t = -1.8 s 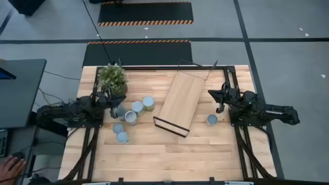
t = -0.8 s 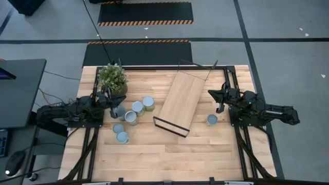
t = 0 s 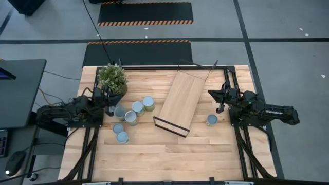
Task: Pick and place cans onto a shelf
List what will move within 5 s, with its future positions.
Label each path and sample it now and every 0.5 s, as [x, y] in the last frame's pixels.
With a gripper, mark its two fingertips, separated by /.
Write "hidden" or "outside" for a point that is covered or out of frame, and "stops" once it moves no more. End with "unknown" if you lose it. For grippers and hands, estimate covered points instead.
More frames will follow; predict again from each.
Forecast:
robot's left gripper: [124, 94]/[124, 94] [122, 92]/[122, 93] [119, 94]/[119, 95] [129, 92]/[130, 96] [126, 94]/[128, 102] [129, 106]/[131, 116] [112, 116]/[118, 125] [108, 116]/[113, 123] [111, 113]/[118, 122] [113, 110]/[121, 119] [117, 109]/[124, 119]
robot's right gripper: [208, 91]/[208, 91] [208, 91]/[208, 90] [211, 89]/[211, 88] [210, 90]/[210, 90] [206, 94]/[206, 93] [206, 94]/[207, 90] [206, 97]/[207, 89] [206, 101]/[206, 92] stops

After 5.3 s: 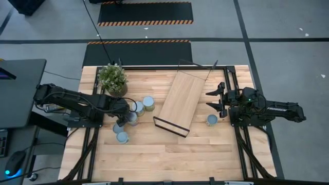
blue-grey can: hidden [120, 113] [140, 102] [158, 98] [175, 99] [180, 102] [184, 99] [189, 95] [191, 92] stops
robot's left gripper: [118, 109]/[124, 118] [116, 104]/[122, 113] [132, 90]/[137, 100] [164, 85]/[165, 95] [176, 90]/[173, 100] [181, 92]/[177, 103] [183, 89]/[178, 101] [184, 84]/[181, 96] [186, 74]/[186, 87] [184, 79]/[185, 91] [181, 87]/[181, 98]
robot's right gripper: [206, 103]/[206, 94] [206, 103]/[206, 94] [206, 103]/[206, 94] [205, 103]/[205, 94] [205, 102]/[205, 94] [202, 104]/[203, 94] [200, 104]/[201, 92] [200, 103]/[201, 92] [200, 98]/[203, 87] [197, 98]/[202, 87] [196, 99]/[201, 88]

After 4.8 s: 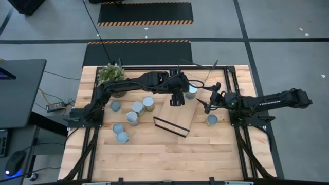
blue-grey can: [191, 91] [191, 91] [191, 91] [191, 91] [191, 91] [191, 90] [195, 86] [197, 84] [198, 82] stops
robot's left gripper: [183, 82]/[183, 93] [179, 94]/[179, 102] [175, 100]/[175, 106] [164, 104]/[165, 110] [153, 100]/[156, 106] [151, 100]/[153, 106] [151, 100]/[153, 106] [152, 102]/[154, 108] [152, 104]/[154, 109] [145, 104]/[148, 109] [141, 93]/[146, 102]
robot's right gripper: [196, 98]/[201, 88] [195, 101]/[200, 90] [191, 106]/[195, 95] [188, 107]/[192, 96] [185, 102]/[188, 92] [185, 94]/[188, 85] [189, 85]/[193, 77] [188, 83]/[191, 74] [187, 83]/[189, 75] [183, 91]/[186, 82] [185, 99]/[188, 88]

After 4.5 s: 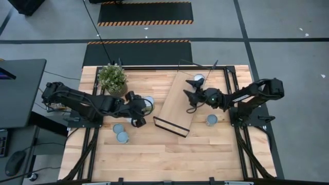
green can: [149, 104] [149, 104] [150, 104] [150, 104] [152, 103] [154, 102] stops
robot's left gripper: [145, 104]/[148, 109] [141, 93]/[146, 102] [141, 99]/[145, 109] [144, 100]/[147, 109] [146, 98]/[151, 107] [150, 98]/[153, 107] [150, 97]/[154, 106] [148, 98]/[152, 108] [148, 98]/[153, 109] [147, 96]/[152, 107] [145, 97]/[151, 108]
robot's right gripper: [183, 91]/[186, 82] [185, 99]/[188, 88] [187, 107]/[189, 95] stops

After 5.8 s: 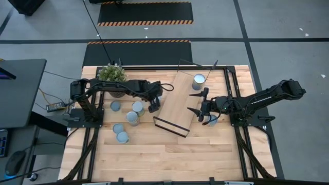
green can: [156, 99] [156, 99] [158, 96] [165, 86] [174, 79] [179, 78] [181, 81] stops
robot's left gripper: [153, 94]/[157, 105] [155, 95]/[158, 105] [156, 94]/[159, 104] [163, 78]/[167, 87] [174, 72]/[177, 81] [177, 72]/[180, 81] [180, 75]/[181, 84] [181, 74]/[182, 86] [187, 75]/[186, 88] [175, 70]/[175, 83] [176, 71]/[175, 83]
robot's right gripper: [187, 107]/[189, 95] [187, 108]/[189, 96] [187, 108]/[189, 96] [190, 106]/[193, 93] [196, 103]/[199, 90] stops

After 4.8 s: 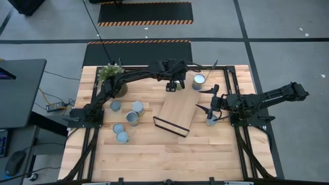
robot's left gripper: [175, 70]/[175, 82] [180, 69]/[179, 81] [181, 73]/[180, 85] [173, 81]/[175, 94] [175, 74]/[178, 86] [179, 76]/[180, 89] [181, 90]/[182, 104] [161, 106]/[162, 118] [146, 110]/[148, 121] [122, 115]/[128, 122] [121, 120]/[130, 129]
robot's right gripper: [196, 104]/[199, 92] [196, 105]/[199, 92] [197, 98]/[202, 87] [199, 92]/[205, 83] [196, 91]/[203, 83] [194, 91]/[200, 82] [194, 92]/[200, 82] stops

